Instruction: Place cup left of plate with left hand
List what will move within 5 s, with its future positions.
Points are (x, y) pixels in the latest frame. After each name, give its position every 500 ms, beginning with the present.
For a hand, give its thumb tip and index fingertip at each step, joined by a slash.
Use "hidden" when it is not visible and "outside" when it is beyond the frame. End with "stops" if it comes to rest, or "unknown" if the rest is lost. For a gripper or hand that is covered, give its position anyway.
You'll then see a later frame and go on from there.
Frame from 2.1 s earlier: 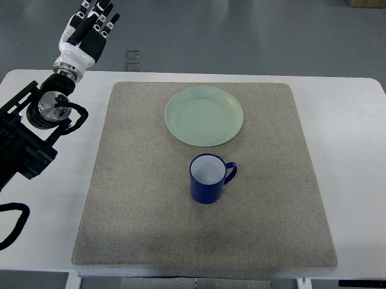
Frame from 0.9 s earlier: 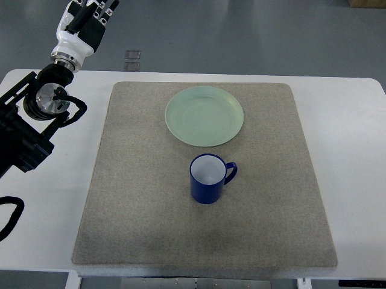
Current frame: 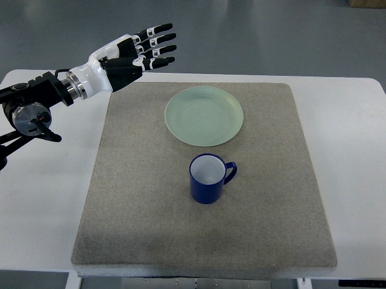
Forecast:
black and white robot hand: (166, 63)/(171, 25) (174, 143)/(195, 101) (169, 161)/(192, 120) (176, 175)/(201, 134) (183, 189)/(210, 147) (188, 187)/(213, 145) (191, 188)/(215, 145) (197, 191)/(222, 147) (205, 192)/(228, 148) (209, 192)/(228, 152) (213, 192)/(227, 155)

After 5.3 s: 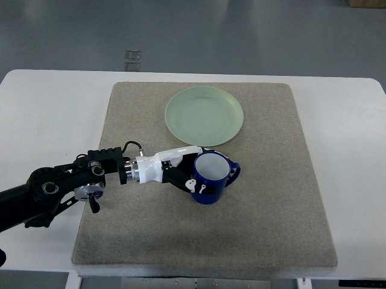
blue mug with white interior: (212, 176) (211, 150) (188, 87) (129, 63) (121, 74) (119, 90) (120, 101) (121, 105) stops
black and white robot hand: (215, 191)/(227, 158) (216, 163)/(224, 129) (197, 97)/(195, 60) (142, 68)/(128, 38) (133, 79)/(117, 51) (133, 94)/(116, 67) (133, 103)/(121, 76) (135, 105)/(122, 72) (136, 99)/(121, 64) (120, 74)/(108, 36) (85, 40)/(69, 1)

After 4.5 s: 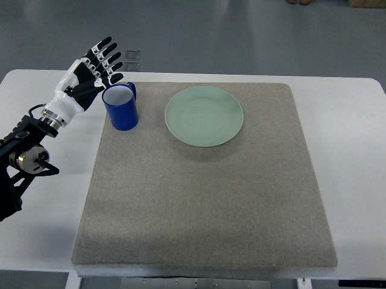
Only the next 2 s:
black and white robot hand: (122, 76)/(110, 38) (87, 41)/(70, 2) (71, 32)/(69, 2) (72, 31)/(74, 7) (76, 33)/(78, 11)

